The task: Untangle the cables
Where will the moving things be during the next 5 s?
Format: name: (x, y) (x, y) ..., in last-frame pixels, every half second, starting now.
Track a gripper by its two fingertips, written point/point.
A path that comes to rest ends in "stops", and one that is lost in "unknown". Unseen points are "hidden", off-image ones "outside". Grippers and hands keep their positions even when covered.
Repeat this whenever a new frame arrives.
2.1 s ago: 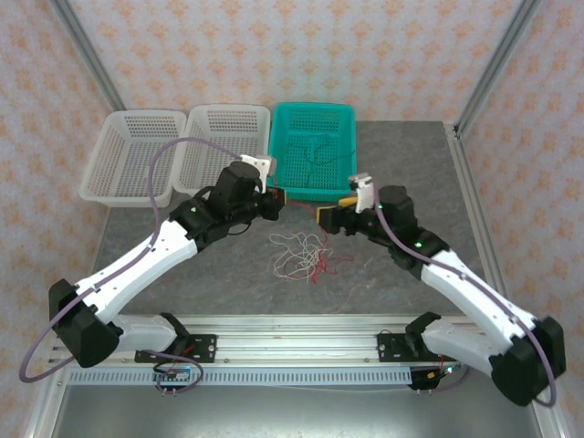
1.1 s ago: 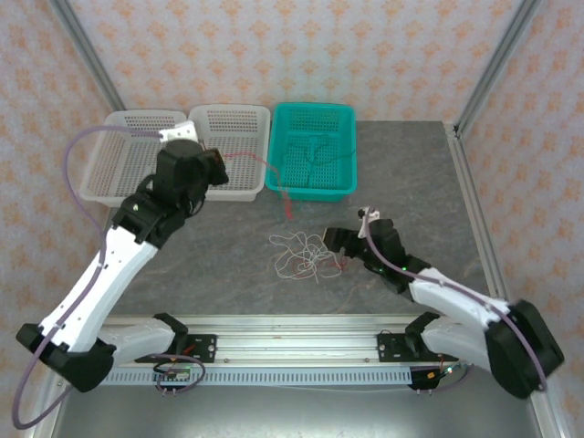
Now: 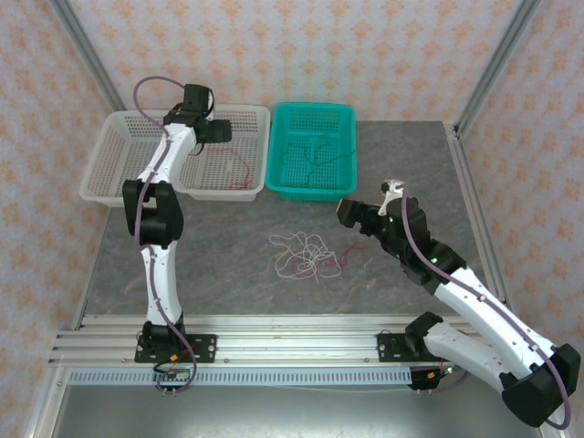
red cable: (329, 261) (329, 261) (329, 261) (332, 255) (347, 228) (361, 200) (365, 182) (368, 177) (360, 158) (287, 99) (227, 87)
white cable: (300, 254) (300, 254) (300, 254) (303, 252) (319, 243) (334, 234) (335, 237) (335, 237) (332, 239) stops
white cable: (305, 256) (305, 256) (305, 256) (308, 255) (324, 246) (340, 237) (340, 239) (340, 241) stops
white cable: (308, 258) (308, 258) (308, 258) (311, 256) (327, 247) (343, 237) (343, 239) (342, 241) (341, 245) stops
robot's left gripper: (200, 134)/(224, 133) (202, 105)/(235, 101) (303, 205)/(329, 212) (304, 203)/(330, 211) (315, 185)/(340, 194) (360, 180)/(378, 185) (379, 172)/(379, 172) (379, 168)/(379, 168) (380, 146)/(380, 146) (277, 53)/(278, 53) (224, 68)/(224, 68)
robot's right gripper: (345, 202)/(374, 206) (357, 212)/(385, 225) (358, 232)/(377, 247) (369, 245)/(369, 245) (381, 174)/(381, 174) (376, 165)/(376, 165) (382, 172)/(388, 179) (366, 221)/(385, 226) (347, 220)/(355, 220) (355, 224)/(373, 227) (368, 213)/(386, 217)

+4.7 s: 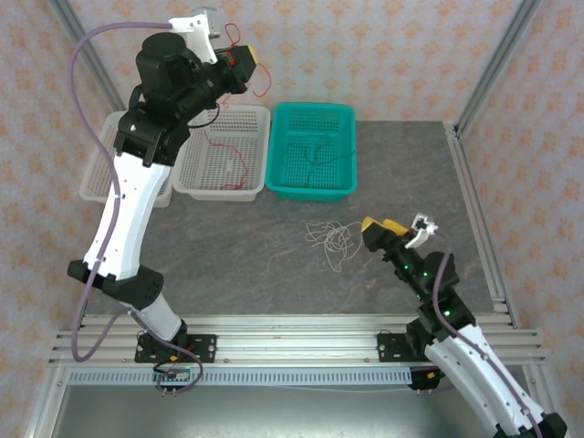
red cable: (242, 68) (227, 106) (245, 160) (248, 163) (248, 164) (248, 164) (248, 164) (248, 164) hidden hidden hidden
white cable: (330, 241) (330, 241) (330, 241) (330, 241) (330, 241) (330, 241) (330, 240) (329, 240) (326, 231) (319, 215) (309, 196)
white cable: (336, 243) (336, 243) (336, 243) (336, 243) (336, 243) (336, 243) (335, 242) (335, 242) (330, 233) (322, 219) (314, 212)
white cable: (339, 245) (339, 245) (339, 245) (339, 245) (339, 245) (339, 245) (339, 245) (339, 245) (333, 237) (323, 223) (315, 218)
robot's left gripper: (251, 50)/(251, 50) (231, 99)/(231, 99) (230, 136)/(248, 128) (211, 121)/(240, 112) (277, 178)/(305, 183) (299, 227)/(317, 224) (307, 230)/(317, 227) (304, 225)/(312, 223) (316, 216)/(316, 216) (323, 187)/(323, 187) (305, 157)/(305, 157)
robot's right gripper: (367, 219)/(384, 221) (363, 211)/(382, 217) (362, 213)/(382, 219) (361, 213)/(382, 225) (348, 229)/(373, 243) (348, 232)/(372, 246) (351, 230)/(375, 245) (352, 230)/(375, 246) (351, 227)/(375, 241) (328, 214)/(346, 214) (318, 239)/(324, 239)

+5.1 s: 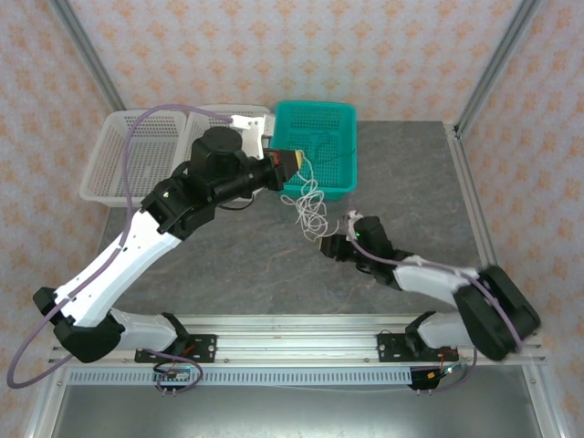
white cable: (306, 192) (309, 218) (298, 221) (279, 207) (259, 193) (273, 197) (269, 192) (259, 183) (241, 170) (223, 156) (199, 149)
white cable: (312, 213) (313, 232) (313, 239) (310, 240) (308, 240) (315, 258) (313, 257) (309, 252) (309, 247) (308, 242) (252, 229)
white cable: (315, 219) (316, 239) (316, 247) (314, 246) (313, 246) (322, 264) (320, 265) (316, 261) (315, 255) (315, 249) (258, 236)
robot's left gripper: (299, 155)/(299, 155) (304, 203)/(304, 203) (306, 204)/(306, 204) (262, 154)/(262, 154) (202, 136)/(202, 136) (234, 146)/(234, 146) (249, 153)/(249, 153) (203, 124)/(203, 124) (155, 78)/(155, 78) (123, 46)/(123, 46) (109, 26)/(109, 26)
robot's right gripper: (322, 241)/(332, 242) (326, 228)/(343, 216) (294, 214)/(300, 208) (291, 247)/(296, 243) (304, 249)/(313, 244) (306, 245)/(327, 229) (276, 219)/(293, 204) (292, 237)/(296, 234) (308, 253)/(310, 251) (316, 254)/(318, 253) (328, 259)/(331, 258)

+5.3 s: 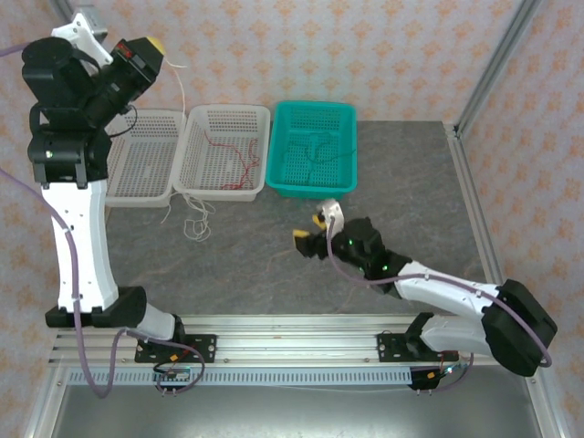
white cable: (182, 149) (202, 152) (211, 157) (221, 163) (223, 166) (218, 166) (245, 195) (282, 219) (289, 232) (284, 255) (283, 245)
white cable: (195, 219) (218, 224) (236, 237) (253, 250) (259, 257) (252, 255) (260, 253) (297, 250) (309, 254) stops
white cable: (197, 226) (216, 229) (234, 243) (251, 257) (258, 264) (251, 262) (257, 260) (296, 256) (311, 257) stops
robot's left gripper: (154, 43)/(155, 43) (160, 54)/(160, 54) (162, 54)/(162, 54) (171, 57)/(171, 57) (171, 58)/(171, 58) (172, 58)/(172, 58) (156, 83)/(156, 83) (201, 220)/(213, 213) (264, 189)/(278, 210) (286, 207)/(289, 232) (300, 212)/(300, 212)
robot's right gripper: (296, 232)/(314, 219) (223, 173)/(239, 155) (212, 213)/(224, 200) (253, 210)/(271, 199) (259, 206)/(276, 199) (234, 222)/(247, 201) (237, 213)/(237, 212) (286, 198)/(286, 198) (288, 220)/(289, 219) (289, 230)/(289, 230) (289, 231)/(289, 230)

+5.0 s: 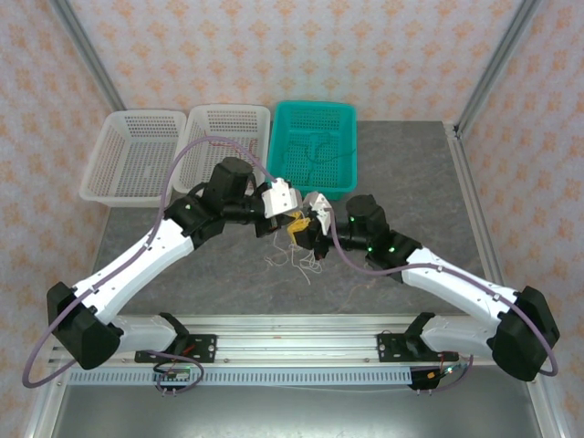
white cable: (284, 246) (269, 221) (253, 196) (238, 173) (185, 160) (148, 160) (141, 165) stops
white cable: (308, 258) hidden hidden (331, 271) stops
white cable: (311, 262) hidden hidden (338, 270) stops
robot's left gripper: (299, 212)/(299, 212) (293, 205)/(293, 205) (255, 154)/(256, 155) (222, 130)/(222, 130) (151, 77)/(152, 77) (103, 90)/(104, 90) (119, 129)/(147, 114) (264, 161)/(287, 164) (334, 255)/(348, 266) (338, 264)/(348, 272) (332, 244)/(341, 249)
robot's right gripper: (289, 230)/(290, 229) (294, 231)/(295, 231) (311, 249)/(312, 248) (308, 248)/(325, 238) (319, 221)/(345, 209) (325, 225)/(351, 216) (327, 220)/(356, 215) (335, 223)/(368, 225) (381, 248)/(398, 263) stops

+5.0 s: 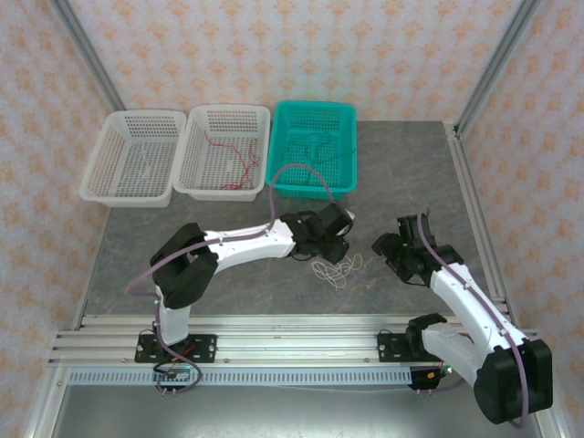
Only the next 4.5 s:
white cable: (333, 271) (334, 271) (335, 269) (338, 259) (333, 249) (312, 236) (291, 224) (236, 246) (227, 257) (240, 239)
white cable: (341, 269) (342, 269) (343, 268) (345, 260) (347, 253) (349, 246) (352, 239) (384, 256) (394, 261) (350, 266)
robot's left gripper: (332, 244)/(341, 250) (333, 257)/(338, 260) (337, 259)/(337, 259) (352, 238)/(352, 238) (343, 215)/(343, 215) (304, 191)/(304, 191) (258, 203)/(258, 203) (207, 225)/(207, 225) (223, 232)/(223, 232) (232, 202)/(233, 202)
robot's right gripper: (379, 247)/(394, 263) (379, 246)/(394, 262) (379, 246)/(393, 262) (357, 234)/(371, 247) (368, 249)/(369, 250) (405, 255)/(405, 255) (449, 265)/(449, 266) (462, 261)/(462, 262) (392, 237)/(411, 253) (301, 223)/(327, 215)

